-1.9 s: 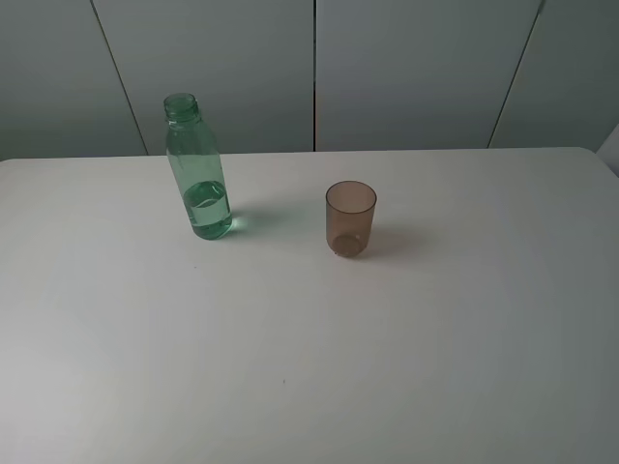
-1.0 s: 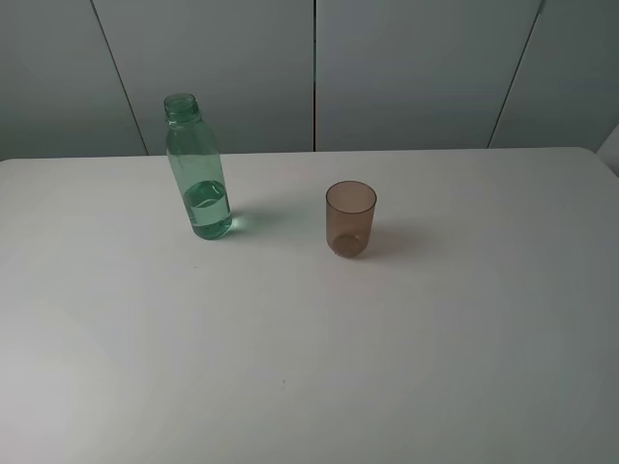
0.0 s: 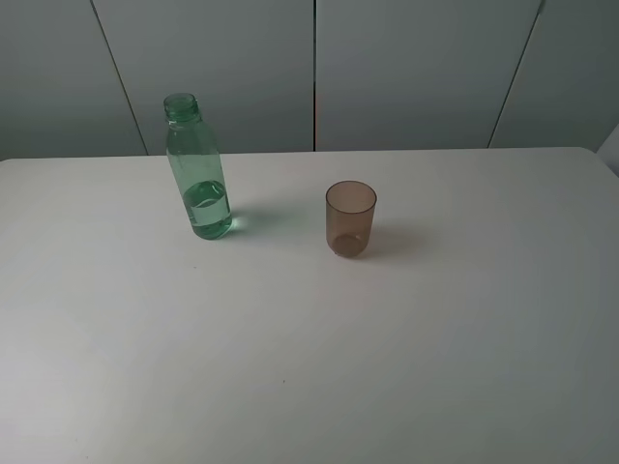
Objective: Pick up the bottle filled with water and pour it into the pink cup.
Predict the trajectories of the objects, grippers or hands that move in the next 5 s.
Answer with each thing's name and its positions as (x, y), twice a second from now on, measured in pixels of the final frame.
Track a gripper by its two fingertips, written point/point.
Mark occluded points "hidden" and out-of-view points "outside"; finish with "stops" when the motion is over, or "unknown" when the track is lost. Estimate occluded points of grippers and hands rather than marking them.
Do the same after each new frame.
black robot gripper: outside outside (123, 197)/(85, 172) (140, 234)/(101, 211) (154, 233)/(112, 209) (180, 220)/(129, 199) (192, 201)/(141, 183) (208, 192)/(158, 174) (220, 184)/(171, 165) (230, 175)/(184, 158) (235, 174)/(192, 158)

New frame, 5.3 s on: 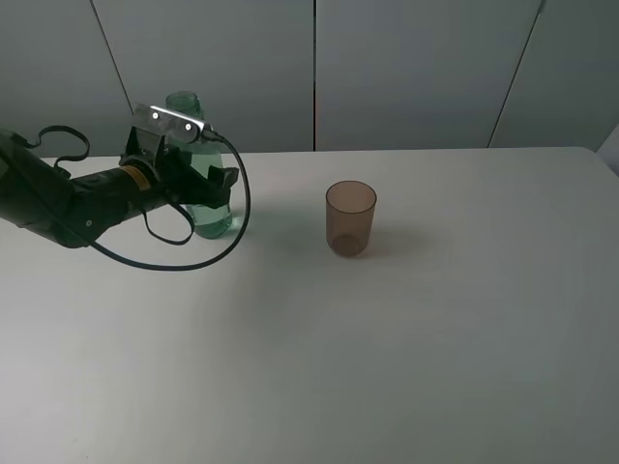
green transparent bottle: (198, 165) (199, 165) (220, 149) (240, 132) (254, 127) (265, 127) (275, 127) (280, 129) stops
black robot gripper: (238, 174)/(196, 158) (239, 175)/(198, 159) (254, 162)/(217, 142) (269, 149)/(235, 124) (280, 144)/(250, 117) (287, 145)/(263, 116) (295, 146)/(275, 115) (298, 148)/(282, 115) stops

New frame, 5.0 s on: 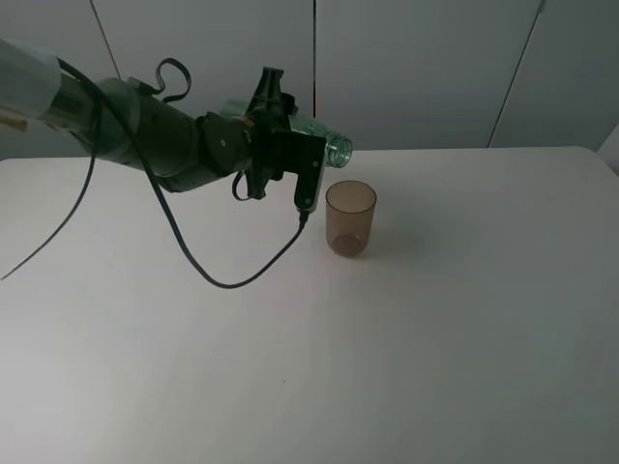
green transparent bottle: (281, 130) (287, 126) (290, 121) (290, 119) (284, 115) (281, 112) (283, 109) (286, 107) (288, 105) (290, 102) (293, 99)
black robot gripper: (296, 150)/(285, 117) (301, 146)/(293, 114) (302, 143)/(297, 109) (301, 140)/(298, 107) (294, 136)/(293, 104) (291, 132)/(292, 100) (294, 129)/(295, 98) (296, 126)/(299, 95) (299, 123)/(302, 93) (301, 120)/(304, 90) (304, 117)/(308, 87)

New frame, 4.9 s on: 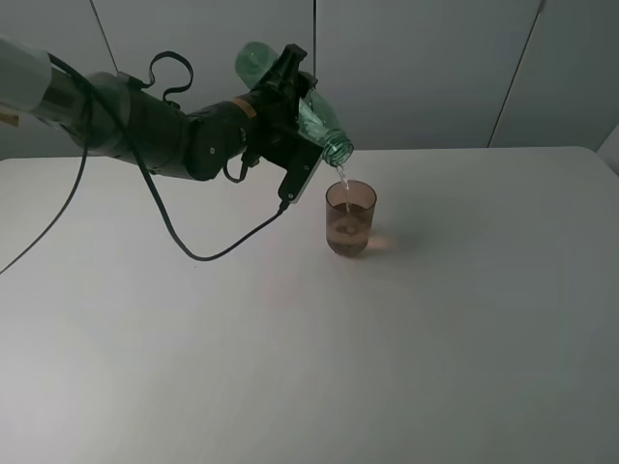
green transparent bottle: (292, 101) (295, 93) (299, 92) (299, 93) (296, 93) (294, 96) (279, 101) (254, 106) (256, 144) (258, 164) (258, 167)
black robot gripper: (303, 119)/(307, 89) (307, 110)/(312, 80) (311, 109)/(317, 79) (311, 109)/(317, 79) (312, 110)/(306, 77) (319, 113)/(292, 77) (307, 121)/(271, 87) (289, 122)/(247, 96) (289, 157)/(247, 136) (289, 175)/(250, 155) (290, 178)/(248, 157)

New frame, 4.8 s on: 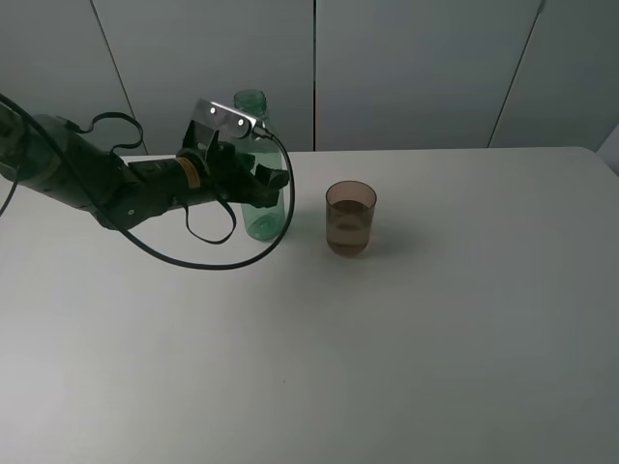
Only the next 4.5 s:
black robot gripper: (289, 177)/(250, 158) (291, 180)/(245, 156) (281, 192)/(230, 165) (265, 207)/(209, 174) (172, 162)/(126, 126) outside outside outside outside outside

